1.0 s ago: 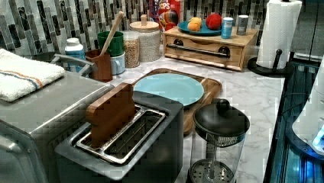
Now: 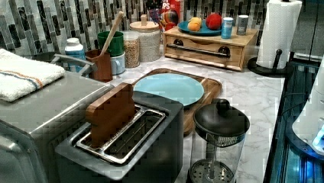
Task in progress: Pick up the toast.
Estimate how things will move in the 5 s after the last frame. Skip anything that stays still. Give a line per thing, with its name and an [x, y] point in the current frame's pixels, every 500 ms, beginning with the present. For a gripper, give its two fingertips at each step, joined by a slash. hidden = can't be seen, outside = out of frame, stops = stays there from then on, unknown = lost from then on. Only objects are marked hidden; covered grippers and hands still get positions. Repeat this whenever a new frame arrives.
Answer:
brown toast slice: [111, 122] [111, 122] [111, 122] [111, 122] [111, 122] [111, 122] [111, 122] [110, 123] [108, 125] [107, 126] [109, 129]
black gripper with blue fingers: [153, 21]/[156, 22] [139, 29]/[143, 29] [128, 37]/[133, 37] [117, 45]/[131, 47] [99, 49]/[140, 52] [97, 60]/[139, 65] [105, 77]/[145, 83] [106, 90]/[138, 96] [102, 97]/[123, 103] [100, 104]/[111, 110] [107, 106]/[117, 112]

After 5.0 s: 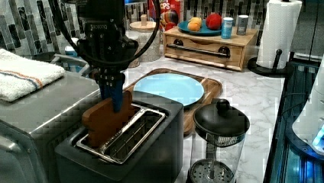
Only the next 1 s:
brown toast slice: [109, 129] [108, 115] [110, 88]
black gripper with blue fingers: [107, 106]/[117, 112] [107, 91]/[117, 97] [109, 64]/[120, 69]

